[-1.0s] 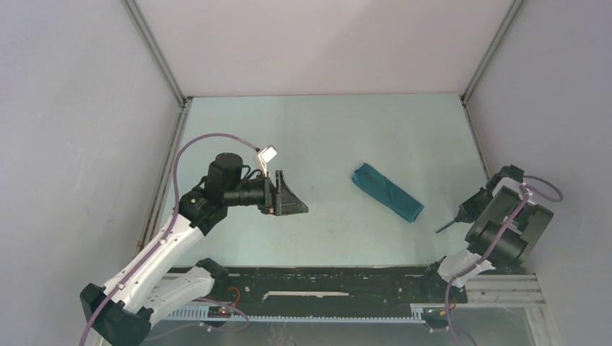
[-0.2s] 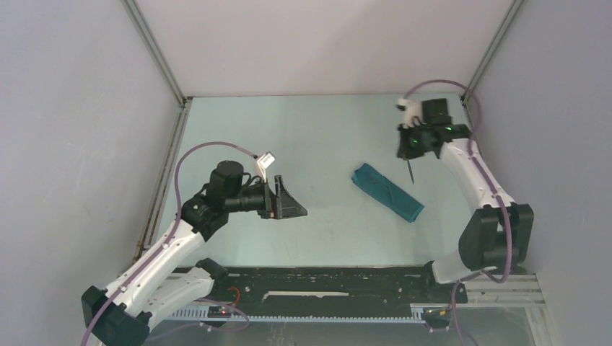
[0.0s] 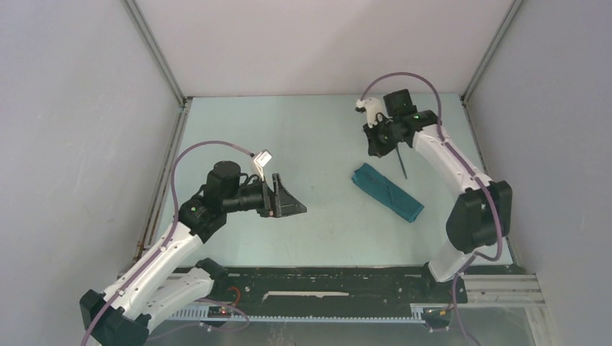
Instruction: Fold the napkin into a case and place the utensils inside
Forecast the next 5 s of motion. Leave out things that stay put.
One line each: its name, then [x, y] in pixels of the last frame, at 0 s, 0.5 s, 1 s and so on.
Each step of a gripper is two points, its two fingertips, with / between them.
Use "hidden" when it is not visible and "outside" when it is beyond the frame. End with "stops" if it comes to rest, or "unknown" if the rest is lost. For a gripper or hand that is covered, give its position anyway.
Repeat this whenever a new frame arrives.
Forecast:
dark blue utensil: [400, 159] [400, 159] [400, 159] [400, 159] [400, 159] [394, 162] [382, 165] [371, 168] [366, 172] [370, 174] [374, 179]
robot's left gripper: [293, 207]/[306, 208] [295, 205]/[308, 204] [296, 203]/[310, 201] stops
robot's right gripper: [373, 153]/[373, 153] [391, 140]/[399, 138] [402, 155]/[408, 154] [397, 156]/[403, 156] [401, 159]/[401, 159] [392, 160]/[392, 160] [361, 177]/[361, 177] [364, 179]/[364, 179] [369, 178]/[369, 178] [372, 183]/[372, 183] [378, 190]/[378, 190]

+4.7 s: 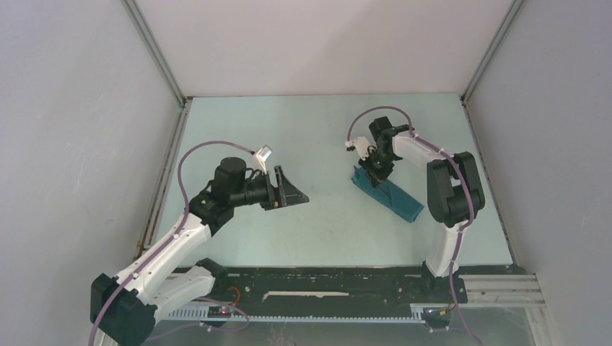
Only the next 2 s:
dark blue utensil: [372, 176] [377, 182] [380, 185] stops
robot's left gripper: [295, 201]/[308, 198] [295, 200]/[308, 197] [295, 200]/[308, 197] [295, 201]/[307, 198] [243, 151]/[264, 154]
robot's right gripper: [375, 186]/[375, 186] [380, 193]/[380, 193] [383, 196]/[383, 196] [370, 194]/[386, 177] [430, 158]/[459, 149]

